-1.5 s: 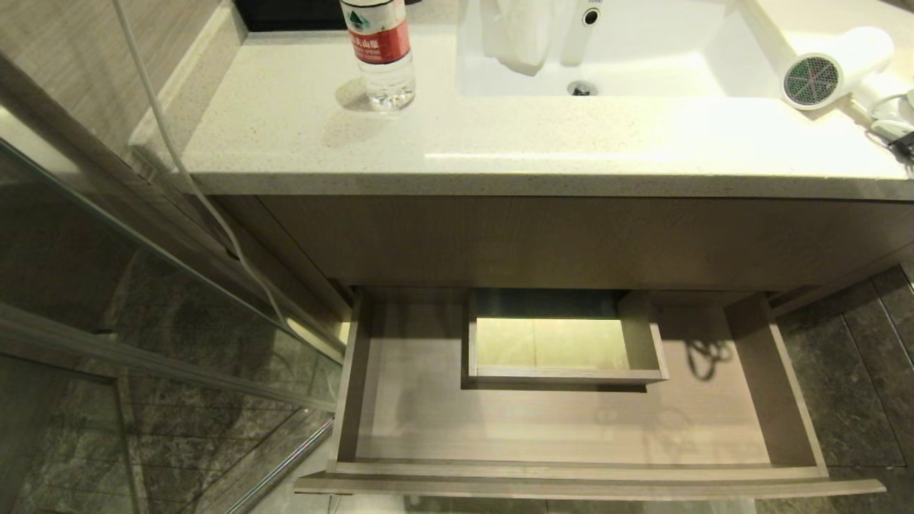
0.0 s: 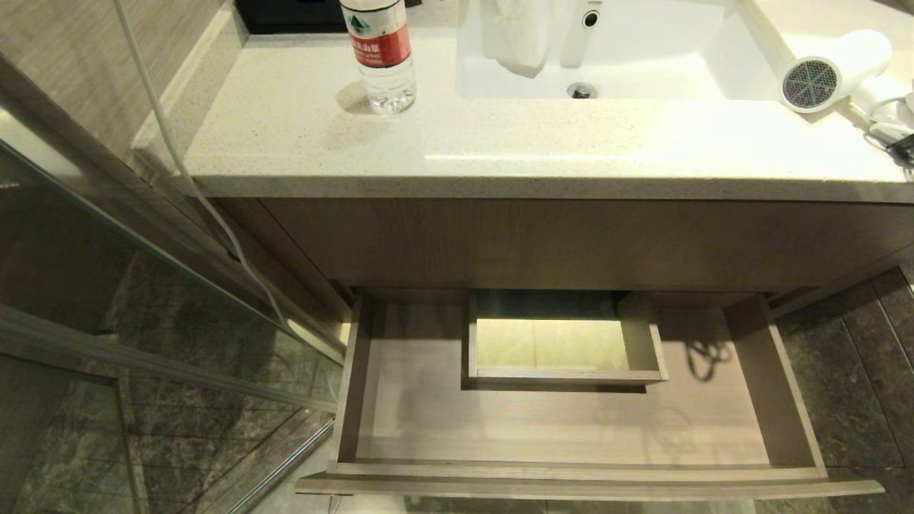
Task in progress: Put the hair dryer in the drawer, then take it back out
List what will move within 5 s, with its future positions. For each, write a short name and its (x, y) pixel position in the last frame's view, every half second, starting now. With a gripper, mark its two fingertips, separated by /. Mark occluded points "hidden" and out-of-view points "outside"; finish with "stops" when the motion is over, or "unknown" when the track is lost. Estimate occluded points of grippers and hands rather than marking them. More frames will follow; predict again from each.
white hair dryer with cord: (857, 89) (870, 107) (886, 147) (900, 196) stops
light wooden drawer: (571, 400) (576, 421) (578, 448) (583, 464) stops

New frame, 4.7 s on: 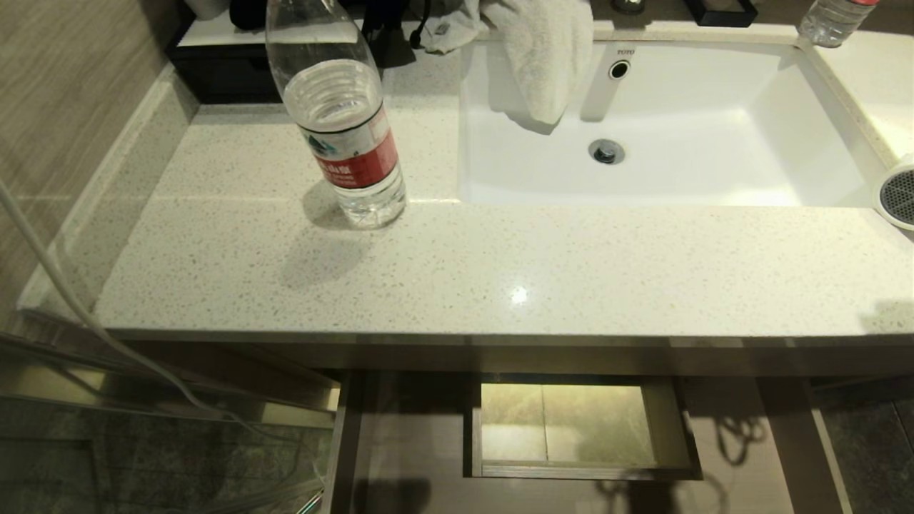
white hair dryer with cord: (900, 196) (900, 196) (900, 196) (900, 196) (899, 193) (897, 187) (897, 186) (896, 182) (898, 169) (899, 154) (887, 160)

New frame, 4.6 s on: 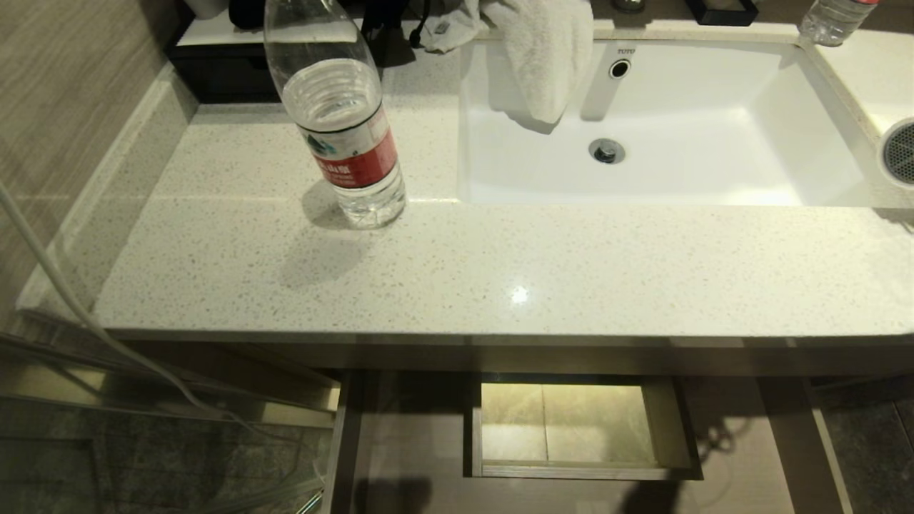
white hair dryer with cord: (900, 151) (884, 162) (881, 155) (878, 169) (876, 184) (877, 198) (878, 208) (877, 217) (877, 222) (878, 223) (878, 232)
light wooden drawer: (583, 464) (583, 464) (583, 464) (583, 464) (583, 464) (582, 457) (576, 436) (573, 408) (570, 386) stops

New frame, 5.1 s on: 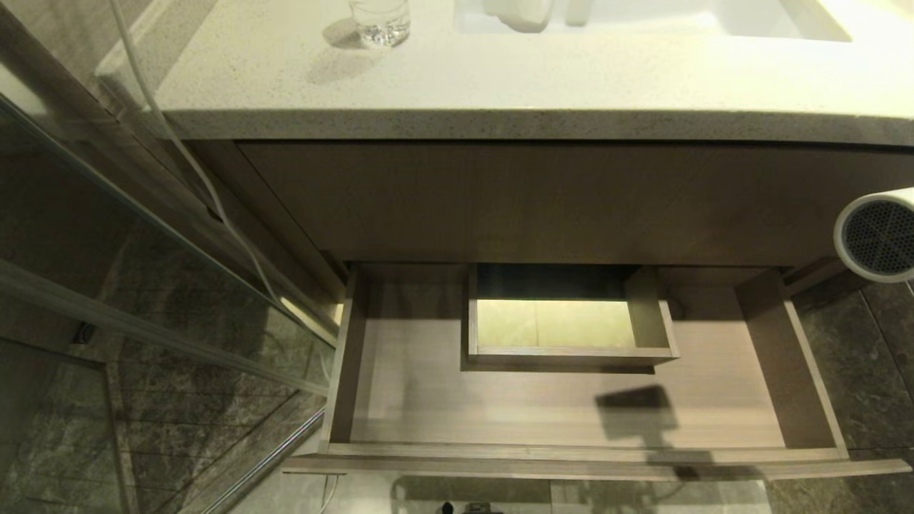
white hair dryer with cord: (878, 236) (878, 246) (878, 255) (874, 273) (873, 278) (861, 290) (850, 309) (831, 314) (806, 314) (786, 317) (775, 321)
light wooden drawer: (576, 378) (585, 368) (591, 358) stops
robot's right gripper: outside outside outside outside outside (865, 309)/(909, 301) (829, 304)/(866, 297) (806, 299)/(837, 293) (786, 301)/(814, 296) (771, 298)/(797, 292) (759, 306)/(783, 300)

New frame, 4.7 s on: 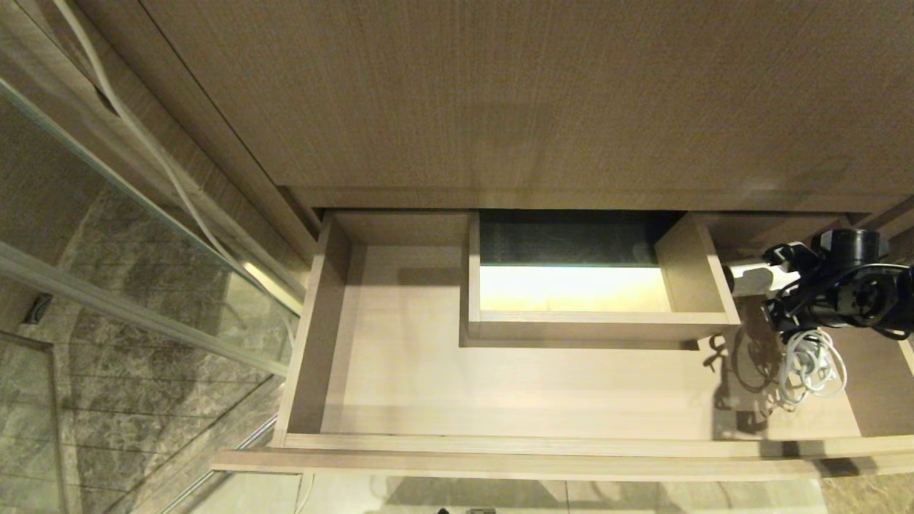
robot's right gripper: (766, 304)/(791, 298) (757, 308)/(781, 302) (749, 314)/(781, 304) (758, 297)/(809, 280) (812, 281)/(844, 271) (874, 287)/(877, 286) outside outside outside outside outside

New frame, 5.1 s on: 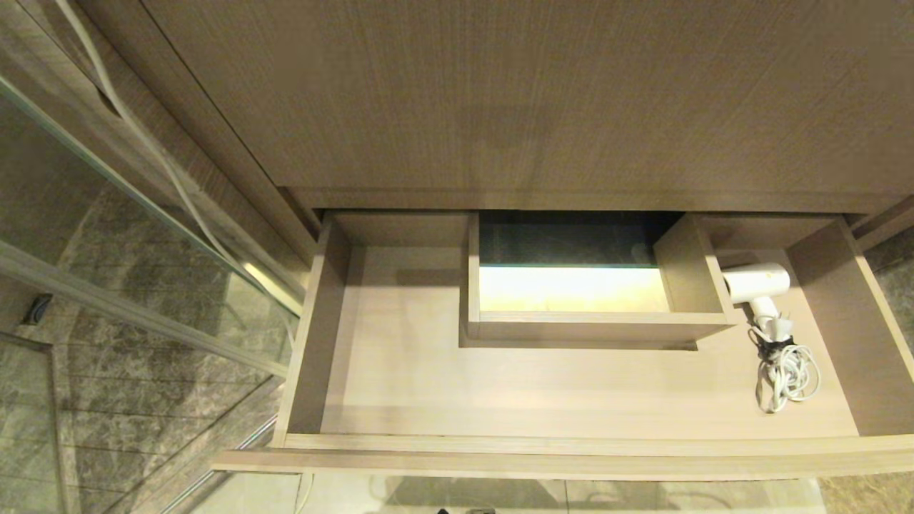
white hair dryer with cord: (773, 327) (773, 327) (773, 327) (770, 321) (759, 290) (741, 240) hidden hidden hidden hidden hidden
light wooden drawer: (593, 353) (593, 353) (593, 353) (592, 348) (588, 322) (581, 280) (576, 245) (574, 233) stops
robot's right gripper: outside outside outside outside (895, 428)/(898, 428) (853, 316)/(855, 316) (833, 290)/(835, 290) (839, 290)/(841, 290) (864, 299)/(866, 299) outside outside

